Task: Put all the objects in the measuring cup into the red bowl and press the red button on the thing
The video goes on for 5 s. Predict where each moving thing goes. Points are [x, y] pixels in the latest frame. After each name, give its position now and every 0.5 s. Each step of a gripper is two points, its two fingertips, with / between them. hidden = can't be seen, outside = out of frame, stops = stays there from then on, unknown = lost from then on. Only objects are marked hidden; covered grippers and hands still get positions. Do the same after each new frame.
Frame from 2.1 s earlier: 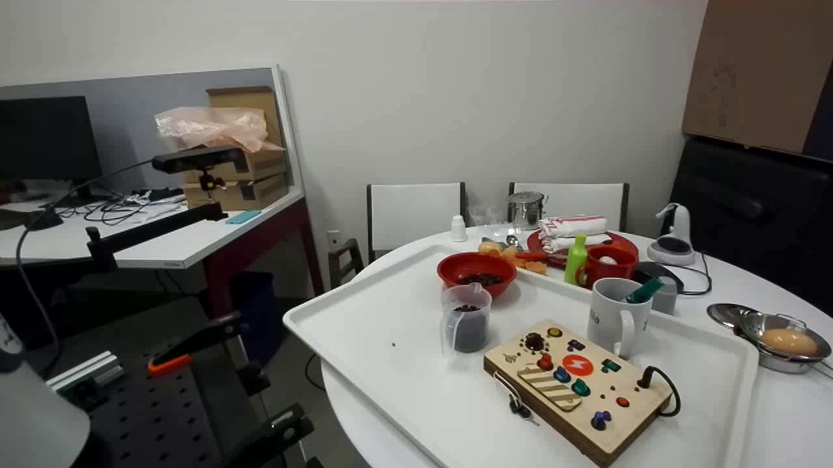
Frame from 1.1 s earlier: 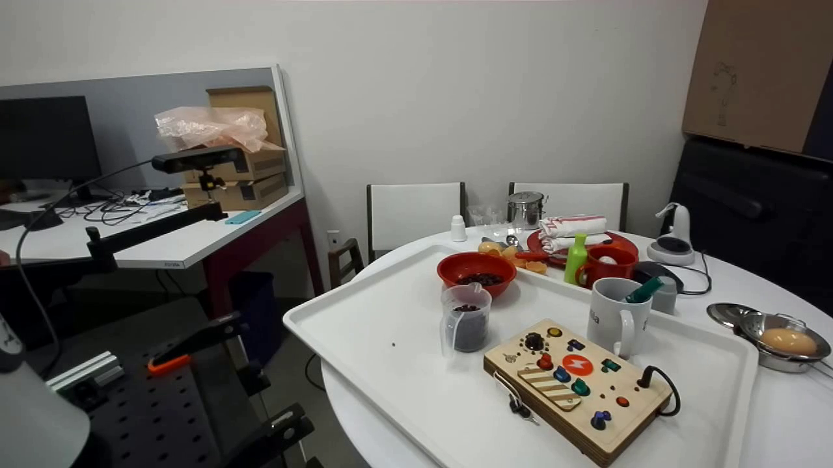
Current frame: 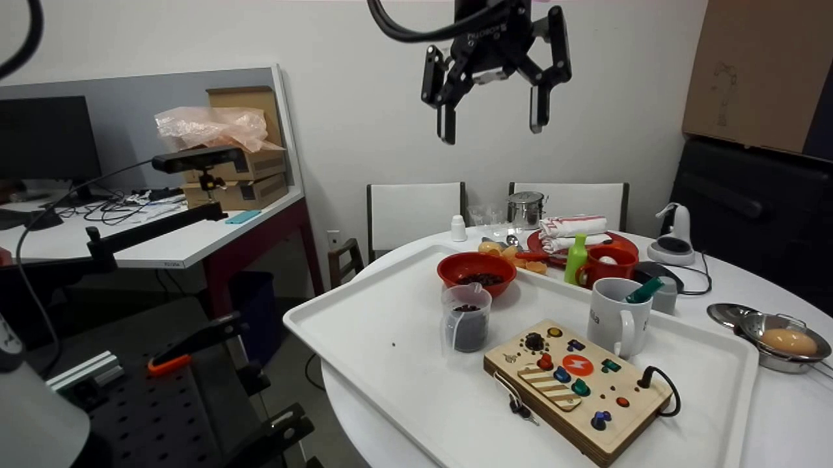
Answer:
gripper: [534, 134]/[453, 146] [519, 167]/[440, 172] [484, 189]/[413, 187] [446, 249]/[389, 241] [440, 283]/[386, 273] [446, 282]/[391, 275] [474, 306]/[415, 301] [484, 329]/[428, 315] [479, 328]/[424, 311] [460, 327]/[409, 310] [467, 327]/[415, 311]

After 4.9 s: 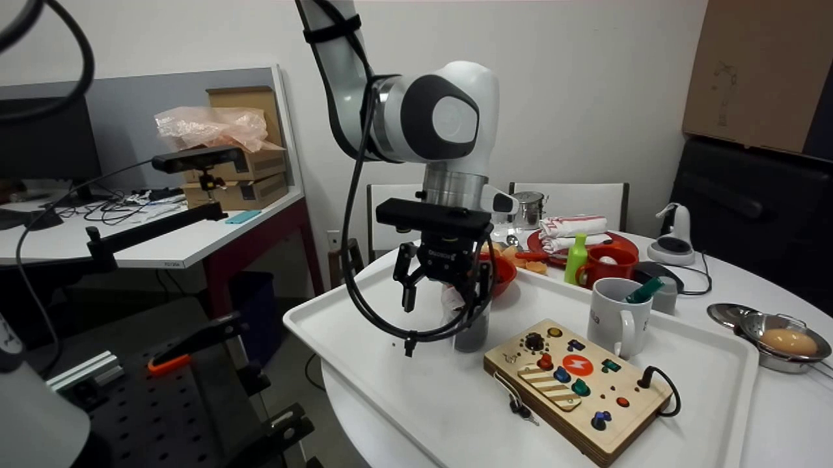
clear plastic measuring cup: [466, 319] [466, 319] [466, 319] [466, 319] [467, 309] [470, 292] [472, 274] [464, 254] [470, 250] [475, 241] [479, 231]
pile of dark coffee beans: [467, 328] [467, 328] [467, 328] [467, 328] [469, 319] [472, 302] [476, 286] [468, 267] [474, 264] [479, 255] [484, 246]
gripper: [463, 328]/[412, 312] [465, 321]/[414, 307] [470, 326]/[419, 312] [472, 329]/[432, 319] [460, 330]/[445, 327] [463, 327]/[447, 324] [479, 278]/[462, 280] [471, 244]/[455, 249] [478, 239]/[460, 244] [480, 193]/[465, 199] [484, 198]/[471, 205]

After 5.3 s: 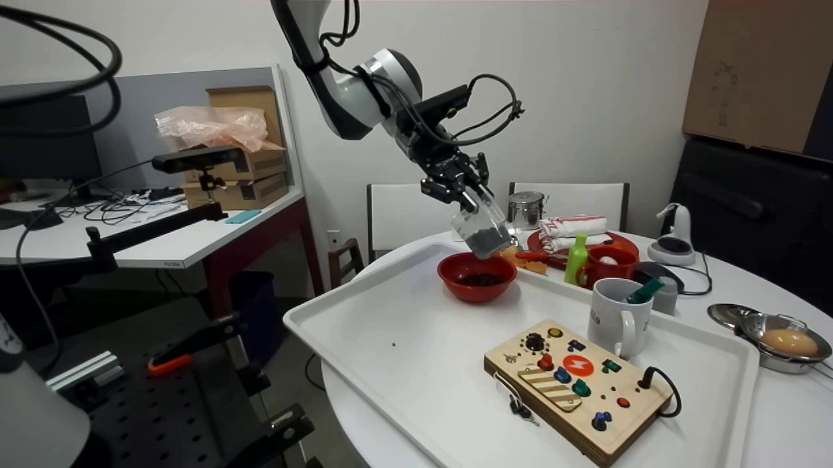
clear plastic measuring cup: [482, 226] [485, 217] [489, 209] [490, 200] [491, 201] [492, 201] [494, 201] [497, 199] [500, 195] [503, 189] [504, 180]
pile of dark coffee beans: [487, 241] [491, 231] [496, 222] [497, 213] [498, 213] [498, 213] [498, 213] [498, 213] [493, 225] [483, 255] [478, 274]
gripper: [490, 204]/[478, 211] [502, 199]/[489, 206] [505, 187]/[494, 194] [492, 173]/[483, 180] [492, 175]/[484, 182] [493, 174]/[486, 180] [488, 168]/[481, 175] [490, 168]/[483, 175] [490, 162]/[485, 168] [492, 157]/[487, 164] [495, 149]/[491, 156]

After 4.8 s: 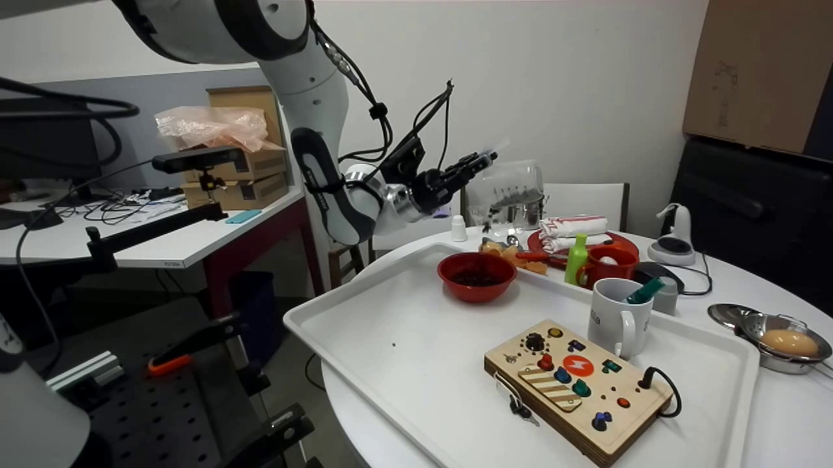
clear plastic measuring cup: [505, 185] [504, 173] [503, 161] [504, 179] [509, 199] [509, 185] [497, 149] [494, 147] [485, 140] [494, 155] [503, 169]
gripper: [494, 152]/[490, 159] [491, 139]/[487, 146] [483, 133]/[479, 140] [481, 133]/[477, 140] [506, 165]/[500, 172] [516, 152]/[509, 160] [485, 120]/[480, 127] [474, 123]/[470, 129] [459, 117]/[455, 124] [459, 115]/[454, 121] [485, 140]/[480, 147]

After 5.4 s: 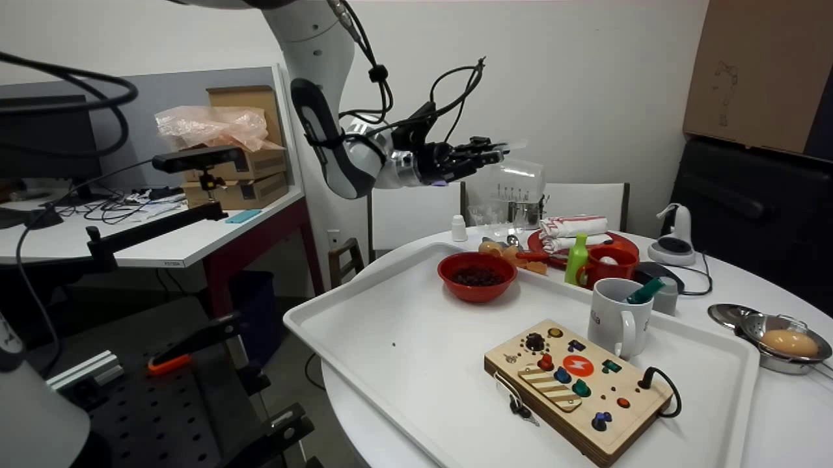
clear plastic measuring cup: [510, 181] [523, 205] [521, 224] [507, 242] [496, 251] [499, 239] [510, 232] [530, 244] [538, 271] [536, 281] [535, 284]
gripper: [508, 148]/[502, 156] [529, 177]/[520, 185] [531, 202]/[521, 209] [513, 224]/[502, 229] [509, 249]/[495, 250] [503, 248]/[489, 247] [524, 221]/[510, 221] [536, 242]/[520, 242] [543, 266]/[527, 265] [527, 279]/[512, 277] [528, 288]/[491, 281]

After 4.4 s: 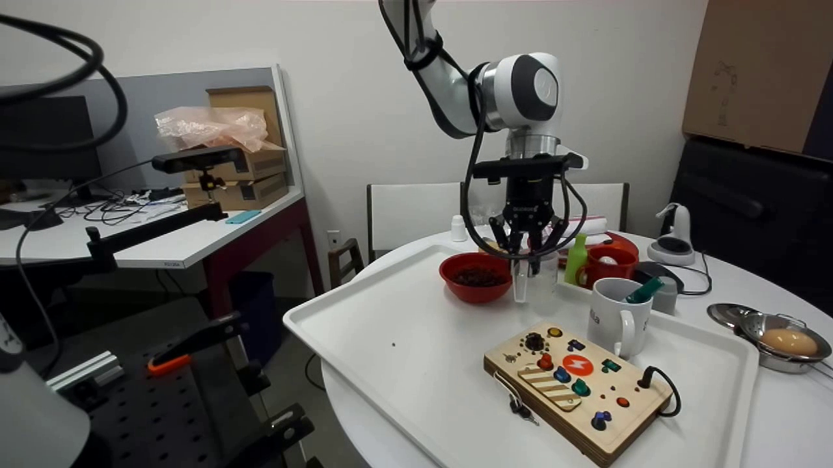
gripper: [531, 277]/[516, 275] [526, 288]/[494, 282] [532, 281]/[486, 272] [536, 241]/[489, 235] [561, 235]/[506, 233] [598, 291]/[537, 274] [599, 305]/[538, 285] [598, 315]/[544, 288] [640, 351]/[587, 315] [629, 361]/[602, 339] [613, 363]/[613, 362]

